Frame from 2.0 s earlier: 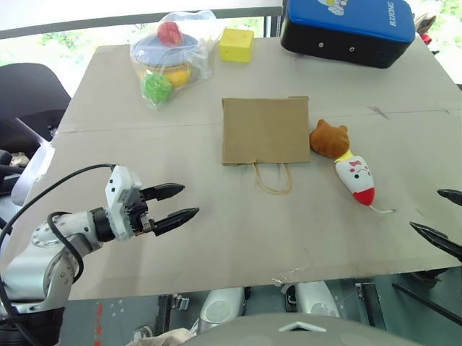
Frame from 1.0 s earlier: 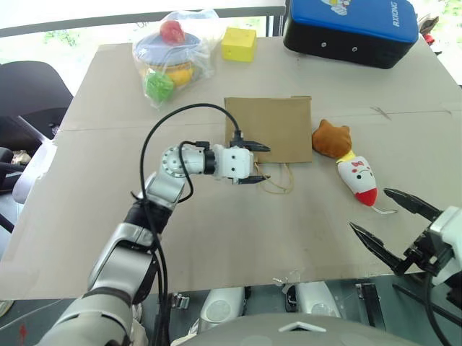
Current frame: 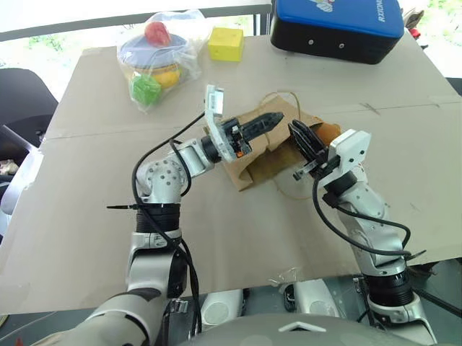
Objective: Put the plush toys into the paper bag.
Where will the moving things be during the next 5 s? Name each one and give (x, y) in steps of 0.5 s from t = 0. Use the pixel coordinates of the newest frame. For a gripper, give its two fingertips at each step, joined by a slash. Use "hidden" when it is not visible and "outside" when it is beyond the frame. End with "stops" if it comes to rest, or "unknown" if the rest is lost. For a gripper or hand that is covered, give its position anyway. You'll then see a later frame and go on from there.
brown paper bag: (269, 144) (266, 146) (248, 153) (233, 158) (218, 157) (217, 155) (215, 158) (214, 160) (225, 168) (234, 171) (226, 175)
white and red plush toy: (351, 174) (351, 174) (347, 173) (345, 173) (346, 173) (352, 173) (359, 171) (330, 108) (267, 124) (266, 100) (261, 78)
left gripper: (284, 115)/(282, 113) (278, 94)/(276, 92) (274, 99)/(272, 96) (255, 96)/(252, 93) (235, 84)/(231, 81) (223, 85)/(220, 82) (224, 94)/(220, 91) (223, 94)/(219, 92) (236, 87)/(232, 83) (238, 95)/(234, 91) (242, 100)/(238, 97)
right gripper: (289, 124)/(293, 120) (276, 136)/(279, 133) (251, 156)/(255, 151) (238, 165)/(242, 157) (244, 151)/(251, 140) (278, 148)/(291, 124) (339, 176)/(351, 155) (315, 115)/(325, 110) (254, 131)/(262, 128) (253, 107)/(261, 104) (245, 81)/(253, 79)

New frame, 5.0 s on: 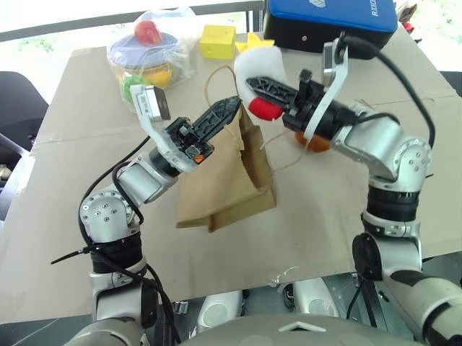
brown paper bag: (226, 175) (224, 175) (224, 177) (220, 161) (215, 166) (214, 167) (214, 163) (208, 173) (215, 170) (217, 168) (220, 164)
white and red plush toy: (261, 78) (257, 149) (251, 172) (250, 158) (243, 170) (235, 176) (241, 169) (224, 175) (235, 168) (238, 167) (240, 163)
brown bear plush toy: (314, 134) (314, 134) (317, 134) (319, 134) (314, 133) (318, 130) (278, 130) (231, 153) (238, 149) (240, 149) (241, 144)
left gripper: (242, 100)/(238, 97) (240, 96)/(236, 93) (242, 106)/(238, 103) (234, 80)/(230, 77) (217, 102)/(214, 99) (213, 103)/(210, 100) (226, 91)/(222, 88) (238, 103)/(235, 100) stops
right gripper: (245, 81)/(253, 79) (242, 154)/(249, 151) (253, 187)/(258, 169) (296, 131)/(319, 109) (308, 158)/(322, 130) (322, 138)/(325, 128) (289, 136)/(290, 128) (226, 157)/(226, 149) (258, 164)/(259, 133) (290, 188)/(306, 170) (287, 170)/(290, 167)

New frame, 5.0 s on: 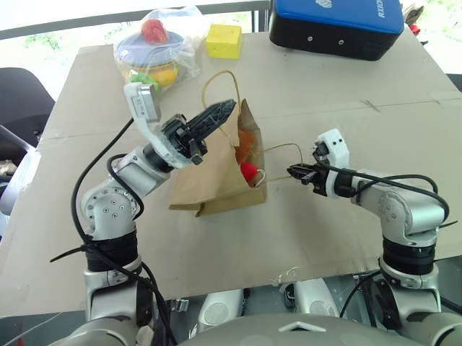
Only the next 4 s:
brown paper bag: (220, 164) (260, 128) (263, 138) (263, 138) (271, 138) (269, 138) (267, 136) (286, 136) (294, 141)
white and red plush toy: (240, 163) (270, 142) (264, 161) (263, 161) (268, 161) hidden hidden hidden hidden
brown bear plush toy: (241, 144) (275, 115) (274, 134) (272, 134) (279, 135) (272, 132) (273, 127) hidden hidden
left gripper: (236, 102)/(233, 99) (217, 50)/(213, 48) (265, 97)/(261, 94) (240, 103)/(236, 86) (221, 160)/(222, 142) (238, 180)/(232, 150) (253, 162)/(228, 137) (256, 137)/(246, 129) (259, 140)/(249, 122)
right gripper: (287, 170)/(290, 167) (308, 69)/(312, 63) (313, 139)/(319, 132) (339, 164)/(361, 136) (300, 182)/(302, 177) (261, 167)/(263, 162) (252, 166)/(254, 161) (304, 184)/(315, 168) (354, 198)/(385, 165)

